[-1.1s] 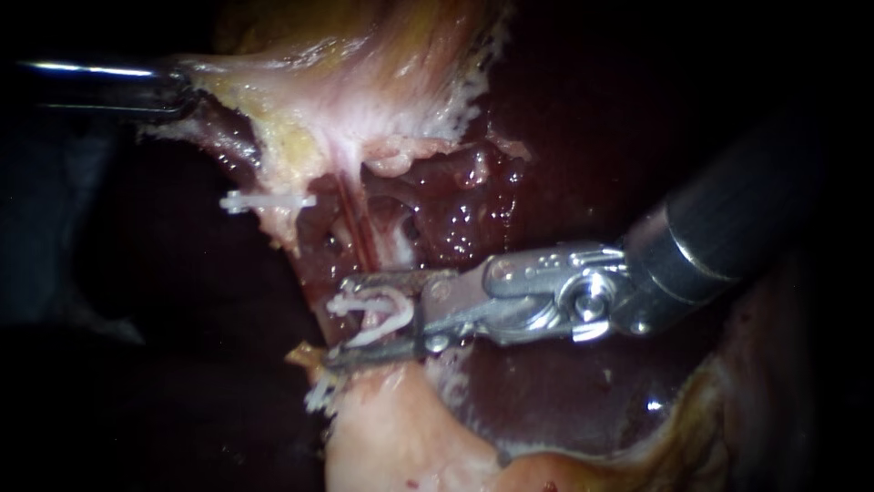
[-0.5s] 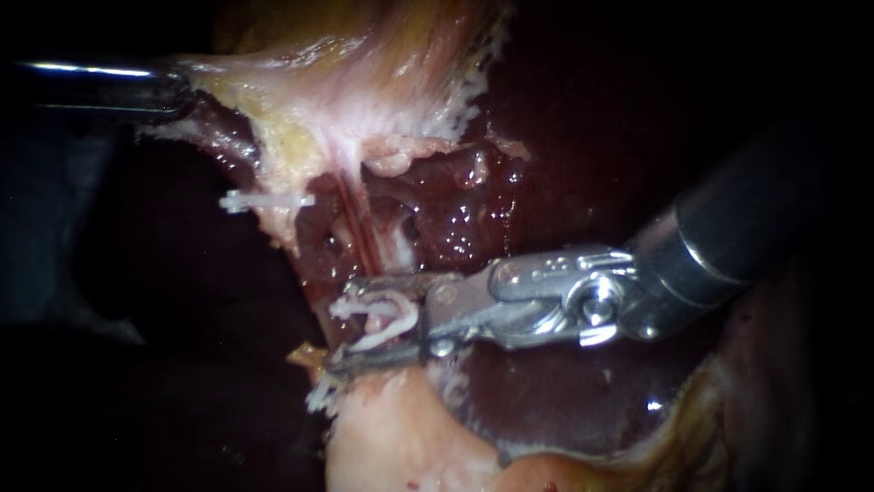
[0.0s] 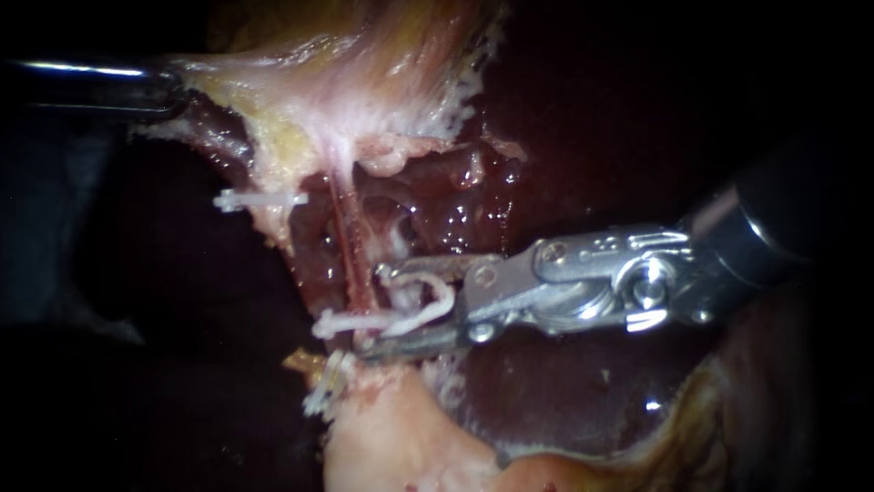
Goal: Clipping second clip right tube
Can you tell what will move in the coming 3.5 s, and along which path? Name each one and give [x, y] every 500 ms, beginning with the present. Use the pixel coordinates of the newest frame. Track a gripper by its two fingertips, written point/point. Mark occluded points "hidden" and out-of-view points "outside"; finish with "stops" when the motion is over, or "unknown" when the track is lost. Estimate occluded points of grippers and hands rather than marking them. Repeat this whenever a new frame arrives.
white surgical clip: [417, 303] [406, 300] [376, 305] [357, 317] [346, 332] [335, 348] [329, 351] [321, 351]
thin red tube: [352, 251] [351, 251] [349, 252] [344, 255] [337, 260] [329, 265] stops
right gripper: [378, 271]/[362, 354] [370, 266]/[348, 347] [338, 274]/[316, 349] [313, 289]/[300, 361] [299, 305]/[288, 379] [285, 320]/[273, 395] [277, 327]/[269, 396] [268, 339]/[264, 380]

